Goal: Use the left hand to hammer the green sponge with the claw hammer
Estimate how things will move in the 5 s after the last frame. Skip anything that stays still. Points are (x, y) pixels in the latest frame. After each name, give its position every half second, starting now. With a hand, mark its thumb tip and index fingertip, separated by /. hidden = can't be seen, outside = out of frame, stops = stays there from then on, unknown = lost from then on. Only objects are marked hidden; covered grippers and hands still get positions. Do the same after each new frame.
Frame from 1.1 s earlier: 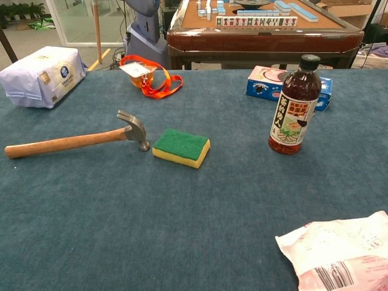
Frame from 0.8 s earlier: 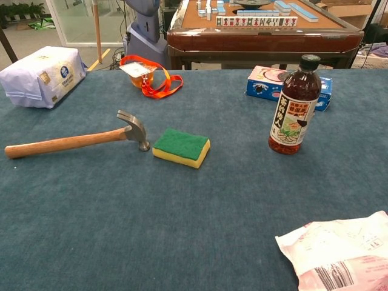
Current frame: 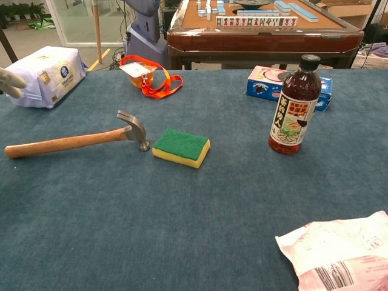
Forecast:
wooden-handled claw hammer: (83, 139) (83, 139) (83, 139) (83, 139) (83, 139) (83, 139) (83, 139) (83, 138) (82, 136) (83, 133) (91, 110)
left robot hand: (0, 133)/(26, 85) (69, 141)/(92, 105) (84, 148)/(98, 125) (90, 152)/(99, 133) (96, 151)/(98, 133) (97, 146)/(97, 133) (91, 146)/(95, 134) (87, 145)/(93, 135) (90, 143)/(95, 132) (98, 138)/(102, 126) (107, 115)/(112, 106)

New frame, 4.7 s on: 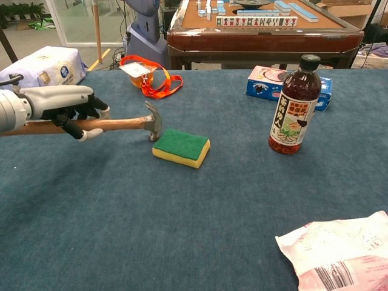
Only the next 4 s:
wooden-handled claw hammer: (87, 125) (95, 99) (119, 113) (117, 117) (109, 114) (100, 109) (86, 108) (74, 119) (76, 148)
left robot hand: (102, 130)/(107, 121) (110, 105)/(115, 97) (127, 119)/(136, 112) (126, 124)/(134, 117) (121, 121)/(128, 114) (114, 116)/(121, 110) (101, 115)/(107, 110) (86, 122)/(103, 102) (62, 125)/(84, 84)

